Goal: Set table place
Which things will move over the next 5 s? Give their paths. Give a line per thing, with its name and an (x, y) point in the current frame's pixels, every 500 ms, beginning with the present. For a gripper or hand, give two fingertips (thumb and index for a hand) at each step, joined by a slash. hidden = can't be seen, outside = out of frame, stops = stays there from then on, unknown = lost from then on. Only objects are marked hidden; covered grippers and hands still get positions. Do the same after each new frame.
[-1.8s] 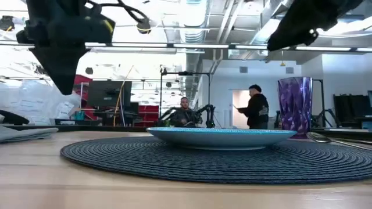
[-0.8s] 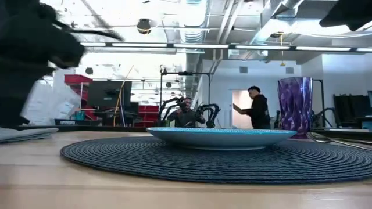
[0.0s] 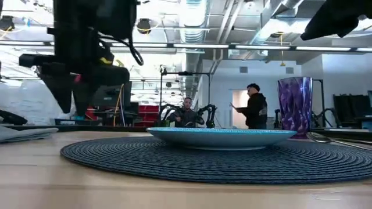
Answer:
grey cloth napkin: (21, 134) (21, 134) (21, 134) (24, 134) (27, 134) (34, 131) (48, 127) (53, 129) (51, 134) (49, 137) (49, 137)
grey laptop: (236, 108) (237, 109) (238, 110) (233, 109) (229, 108) (228, 107) (229, 105) (230, 103) (224, 106) (219, 109) (219, 110)
left gripper: (66, 113)/(81, 116) (36, 119)/(54, 124) (32, 131)/(49, 136) (23, 131)/(32, 140) (26, 135)/(30, 140) (41, 128)/(43, 131) (66, 118)/(68, 120) (76, 113)/(80, 114) (68, 105)/(76, 106) (59, 96)/(71, 93) (37, 118)/(48, 112)
right gripper: (301, 39)/(302, 36) (306, 38)/(307, 35) (307, 37)/(309, 34) (307, 36)/(309, 33) (307, 34)/(309, 31) (307, 33)/(309, 30) (307, 33)/(309, 30) (309, 33)/(309, 29) (314, 32)/(314, 28) (319, 32)/(317, 27) (317, 31)/(316, 27)

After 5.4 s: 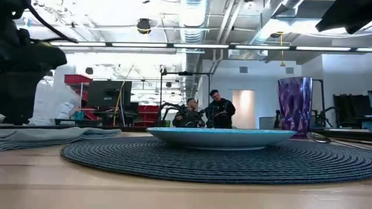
grey cloth napkin: (49, 137) (49, 137) (45, 125) (62, 113) (78, 109) (95, 105) (59, 126) (57, 129) (71, 130) (74, 130) (74, 130)
grey laptop: (219, 110) (219, 110) (220, 110) (220, 110) (227, 111) (234, 113) (248, 109) (261, 104) (267, 100) (263, 97) (254, 93)
left gripper: (10, 129)/(22, 125) (7, 132)/(17, 131) (34, 107)/(38, 106) (85, 80)/(87, 80) (94, 75)/(97, 75) (104, 71)/(106, 71) (62, 111)/(65, 111) (55, 120)/(58, 120) (74, 92)/(84, 92) (68, 101)/(78, 103) (56, 116)/(64, 116)
right gripper: (317, 31)/(316, 27) (317, 31)/(316, 27) (317, 31)/(316, 27) (317, 31)/(316, 27) (316, 32)/(314, 28) (314, 33)/(313, 28) (314, 31)/(312, 27) (313, 30)/(311, 26) (311, 32)/(310, 28) (312, 33)/(311, 30) (311, 35)/(311, 32)
hand on the left: outside outside outside outside outside (229, 112)/(230, 115) (241, 113)/(243, 115) (252, 108)/(256, 110) (255, 103)/(260, 104) (246, 96)/(252, 98) (236, 93)/(240, 96)
hand on the right: outside outside outside outside outside (240, 112)/(238, 114) (254, 109)/(251, 113) (264, 107)/(261, 110) (274, 103)/(269, 105) (270, 97)/(263, 100) (268, 91)/(259, 96)

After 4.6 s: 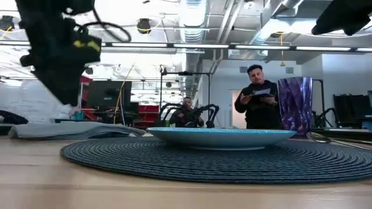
grey cloth napkin: (74, 130) (74, 130) (74, 130) (74, 130) (74, 130) (74, 130) (72, 130) (80, 124) (83, 111) (86, 76) (93, 72)
grey laptop: (261, 97) (252, 92) (238, 93) (223, 90) (203, 89) (183, 91) (149, 101) hidden hidden hidden hidden
left gripper: (65, 105)/(75, 107) (54, 119)/(61, 119) (50, 128)/(55, 126) (94, 120)/(102, 118) (109, 125)/(119, 124) (110, 128)/(119, 126) (106, 136)/(112, 131) (108, 125)/(110, 122) (109, 102)/(111, 100) (120, 62)/(122, 60) (135, 55)/(137, 53)
right gripper: (312, 34)/(312, 30) (311, 36)/(311, 32) (309, 37)/(309, 33) (304, 39)/(303, 36) stops
hand on the left: (243, 95)/(250, 97) (234, 92)/(237, 96) (220, 95)/(222, 99) (202, 95)/(203, 99) (183, 98)/(186, 101) (173, 96)/(177, 100) outside outside outside outside outside
hand on the right: (269, 96)/(261, 99) (268, 90)/(258, 96) (252, 86)/(244, 94) (239, 77)/(228, 87) (219, 75)/(212, 87) (198, 74)/(187, 87) (159, 85)/(154, 97) outside outside outside outside

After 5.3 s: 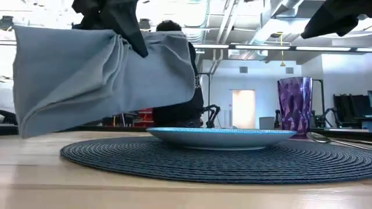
grey cloth napkin: (98, 76) (110, 73) (105, 97) (94, 117) (85, 123) (78, 127) (73, 131) (69, 135) stops
grey laptop: hidden hidden (169, 71) (172, 60) (161, 48) (144, 43) (128, 41) (117, 39) (121, 39) (131, 40) (165, 41)
left gripper: (144, 57)/(146, 55) (155, 43)/(157, 41) (141, 69)/(143, 68) (124, 100)/(126, 99) (104, 112)/(110, 106) (97, 105)/(106, 94) (103, 92)/(111, 79) (108, 82)/(116, 65) (115, 77)/(122, 61) (118, 74)/(125, 57) (118, 73)/(124, 56)
right gripper: (302, 38)/(302, 35) (302, 38)/(302, 35) (302, 36)/(301, 32) (302, 34)/(301, 30) (302, 33)/(302, 30) stops
hand on the left: outside outside outside (135, 59)/(134, 70) (123, 58)/(122, 69) outside outside outside outside outside (124, 49)/(119, 60)
hand on the right: outside outside (192, 67)/(180, 84) (200, 57)/(187, 69) (192, 44)/(180, 56) (174, 38)/(162, 54) (157, 37)/(144, 53) (145, 36)/(131, 53) (151, 38)/(139, 55) (163, 40)/(155, 58) (198, 41)/(192, 60)

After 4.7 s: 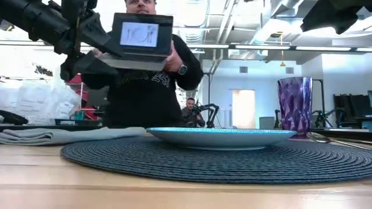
grey laptop: (138, 41) (182, 41) (197, 41) (193, 43) (212, 47) (264, 54) (339, 63) hidden hidden hidden (349, 70)
left gripper: (118, 73)/(124, 56) (117, 73)/(124, 56) (119, 71)/(126, 53) (120, 74)/(126, 58) (120, 81)/(124, 64) (119, 91)/(118, 74) (71, 104)/(79, 101) (30, 127)/(51, 116) (14, 145)/(38, 129) (28, 145)/(38, 136) (32, 140)/(38, 136)
right gripper: (302, 31)/(301, 27) (302, 31)/(302, 27) (304, 33)/(304, 30) (292, 23)/(292, 20) (286, 18)/(286, 15) (287, 20)/(286, 17) (292, 25)/(291, 22) (291, 28)/(291, 25) stops
hand on the left: (96, 50)/(98, 57) (143, 48)/(134, 62) (160, 47)/(151, 62) (157, 50)/(149, 65) (180, 53)/(178, 68) (242, 57)/(254, 68) (338, 59)/(350, 73) outside outside outside outside
hand on the right: (172, 41)/(165, 59) (215, 41)/(210, 60) (231, 42)/(227, 59) (227, 43)/(225, 61) (243, 47)/(242, 64) (289, 57)/(289, 71) outside outside outside outside (344, 78)/(337, 83)

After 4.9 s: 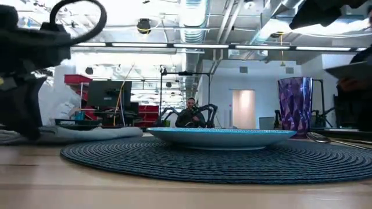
grey cloth napkin: (65, 135) (62, 134) (58, 134) (55, 134) (56, 136) (58, 138) stops
grey laptop: (352, 71) (334, 69) (315, 66) (296, 64) (279, 66) (261, 69) (242, 71) (219, 69) (195, 68) (169, 69) (127, 78)
left gripper: (33, 140)/(38, 136) (30, 139)/(36, 134) (27, 137)/(34, 131) (23, 135)/(33, 129) (58, 97)/(66, 92) (92, 58)/(99, 54) (119, 27)/(125, 24) (117, 23)/(123, 21) (115, 20)/(120, 19) stops
right gripper: (291, 29)/(290, 26) (291, 29)/(290, 26) (291, 29)/(290, 26) (291, 29)/(290, 26) (289, 27)/(288, 23) (287, 25)/(286, 21) (284, 27)/(283, 23) (276, 43)/(273, 40) (268, 60)/(263, 57) (262, 80)/(256, 76) (255, 111)/(251, 109)
hand on the left: outside outside outside outside outside outside (225, 87)/(228, 92) (206, 86)/(209, 91) (188, 85)/(190, 90) (165, 84)/(167, 89) outside
hand on the right: (346, 78)/(339, 83) (332, 75)/(327, 81) (318, 72)/(316, 79) (303, 69)/(304, 77) (287, 70)/(284, 80) (271, 71)/(264, 83) (252, 71)/(243, 85) (226, 70)/(218, 84) (200, 70)/(192, 83) (170, 70)/(163, 84) (131, 78)/(129, 88)

